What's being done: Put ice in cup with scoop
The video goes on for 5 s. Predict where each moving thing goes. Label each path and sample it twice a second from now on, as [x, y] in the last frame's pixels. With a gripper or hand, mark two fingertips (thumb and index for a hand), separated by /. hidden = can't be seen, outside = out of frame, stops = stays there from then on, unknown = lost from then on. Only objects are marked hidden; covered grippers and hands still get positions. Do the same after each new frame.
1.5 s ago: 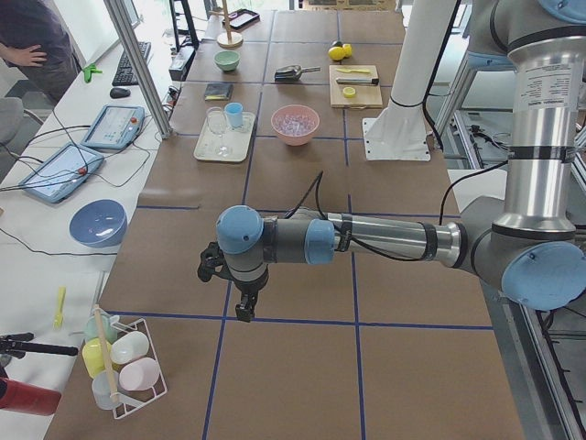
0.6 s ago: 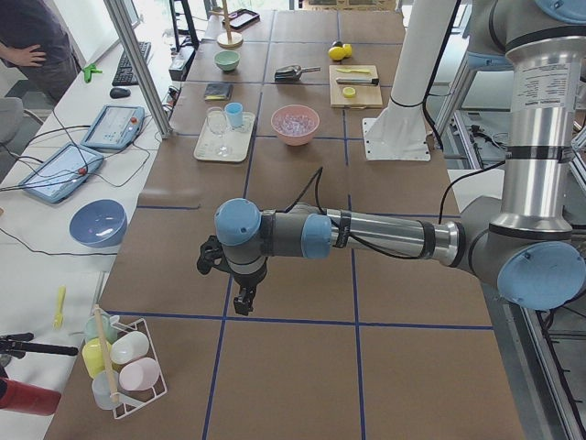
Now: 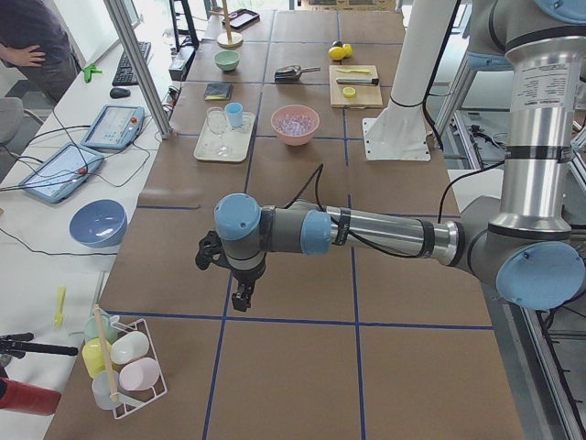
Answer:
hand on the left: [39, 46]/[46, 54] [38, 46]/[44, 54] [36, 47]/[43, 55] [32, 52]/[37, 59] [24, 61]/[27, 68] [15, 71]/[17, 77] [16, 85]/[16, 90] [26, 104]/[27, 110] [36, 123]/[38, 129] outside outside
robot's left gripper: [247, 304]/[259, 273] [230, 292]/[247, 262] [213, 275]/[234, 248] [205, 240]/[232, 222] [226, 199]/[253, 192] [248, 160]/[273, 158] [278, 151]/[300, 150] [286, 150]/[307, 150] [285, 149]/[306, 150] stops
robot's right gripper: [302, 9]/[300, 1] [302, 9]/[300, 2] [301, 9]/[298, 2] [299, 9]/[297, 2] [299, 8]/[297, 2] [298, 8]/[296, 2] [297, 8]/[295, 1] [297, 8]/[295, 1] [297, 8]/[294, 1] [297, 8]/[295, 2] [296, 18]/[295, 12]

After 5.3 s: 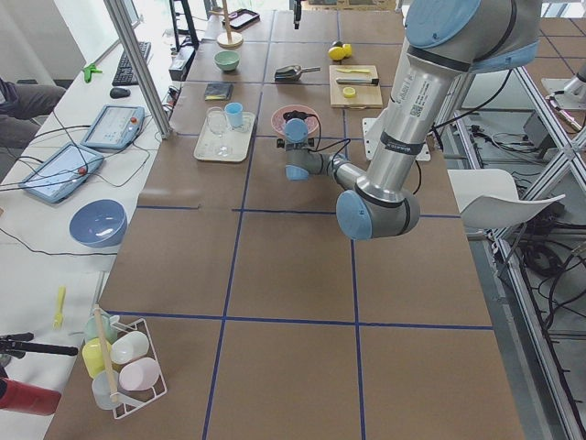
metal scoop: [293, 72] [293, 72] [293, 72] [293, 72] [292, 70] [291, 67] [287, 68] [284, 71] [292, 78] [299, 84] [304, 90]
hand on the left: outside outside outside [32, 110]/[30, 116] [33, 115]/[32, 121] [34, 122]/[36, 127] [36, 121]/[38, 126] [39, 116]/[41, 122] [42, 116]/[45, 121] [46, 115]/[49, 120] [48, 114]/[51, 119]
hand on the right: outside outside outside [32, 48]/[39, 47] [39, 63]/[46, 62] [49, 85]/[56, 85] [52, 92]/[59, 92] [52, 93]/[60, 93] outside outside outside
robot's right gripper: [298, 31]/[297, 26] [311, 56]/[311, 49] [317, 71]/[317, 63] [316, 76]/[316, 68] [316, 75]/[316, 73] [317, 71]/[317, 69] [311, 66]/[310, 63] [311, 64]/[308, 62] [315, 62]/[312, 60] [321, 66]/[317, 64] [329, 70]/[325, 68]

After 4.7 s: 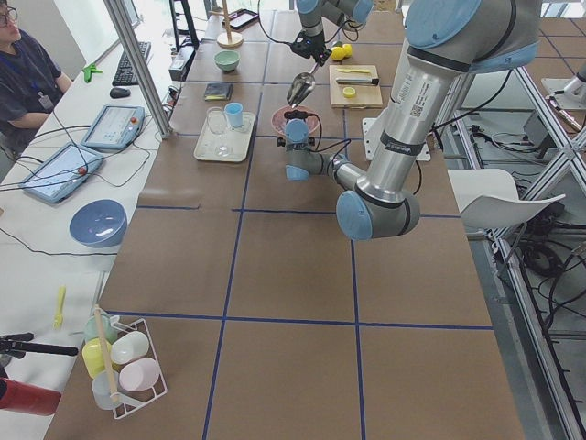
metal scoop: [302, 87] [305, 92] [307, 97] [307, 102] [304, 106] [302, 109] [302, 107] [298, 103] [287, 93] [269, 83] [254, 77]
robot's right gripper: [324, 67]/[320, 65] [330, 73]/[326, 71] [329, 78]/[325, 76] [328, 82]/[324, 80] [323, 93]/[319, 91] [321, 100]/[317, 98] [322, 97]/[318, 95] [320, 97]/[317, 95] [315, 85]/[312, 83] [304, 73]/[302, 71] [282, 76]/[281, 73]

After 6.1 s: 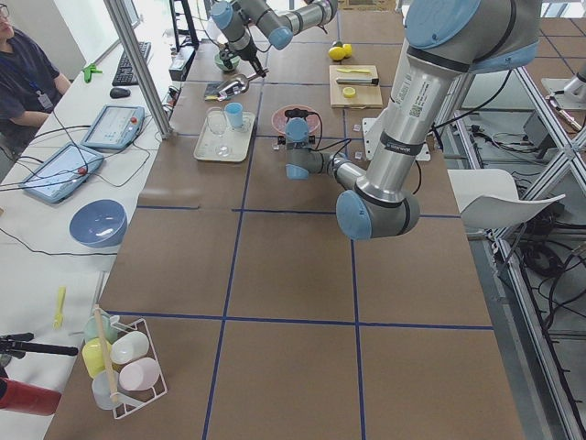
metal scoop: [236, 86] [244, 86] [252, 86] [255, 85] [253, 82] [252, 78] [251, 73] [260, 68] [270, 62] [280, 57] [286, 61]
robot's right gripper: [267, 77]/[265, 74] [279, 71]/[277, 68] [285, 73]/[282, 70] [283, 70]/[280, 67] [280, 67]/[278, 64] [280, 67]/[277, 64] [280, 61]/[277, 58] [290, 49]/[288, 46] [303, 48]/[302, 45] [307, 58]/[307, 55] [316, 64]/[316, 62]

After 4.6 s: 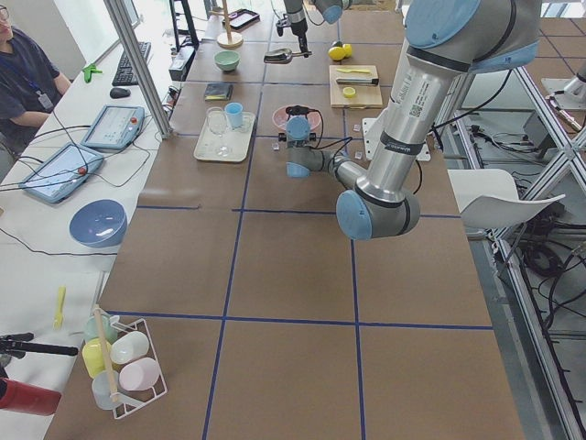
metal scoop: [282, 56] [287, 63] [292, 69] [296, 76] stops
robot's left gripper: [286, 139]/[307, 139] [287, 140]/[307, 140] [287, 141]/[308, 141] [287, 141]/[308, 141] [287, 141]/[308, 141] [281, 144]/[302, 144] [249, 163]/[271, 163] [209, 185]/[234, 184] [188, 238]/[214, 230] [197, 299]/[219, 276] [231, 330]/[242, 297]
robot's right gripper: [309, 59]/[308, 57] [317, 66]/[317, 63] [322, 75]/[322, 72] [322, 78]/[322, 76] [319, 80]/[319, 72] [298, 68]/[297, 58] [285, 48]/[283, 38] [280, 28]/[276, 19] [283, 16]/[280, 8] [286, 14]/[284, 6] [287, 14]/[285, 6]

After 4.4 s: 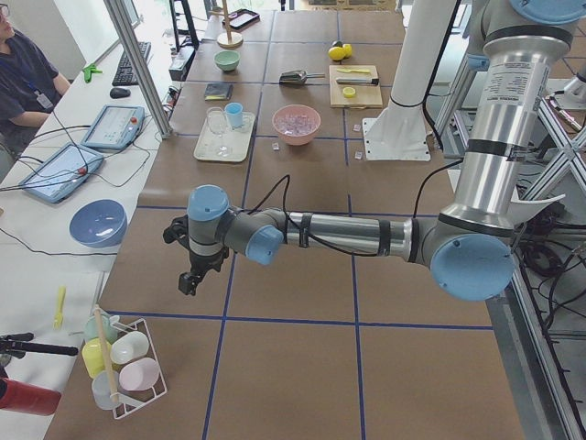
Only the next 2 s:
robot's left gripper: [193, 293]/[216, 271] [226, 330]/[239, 298] [243, 325]/[253, 291] [240, 327]/[252, 293] [238, 328]/[250, 295]

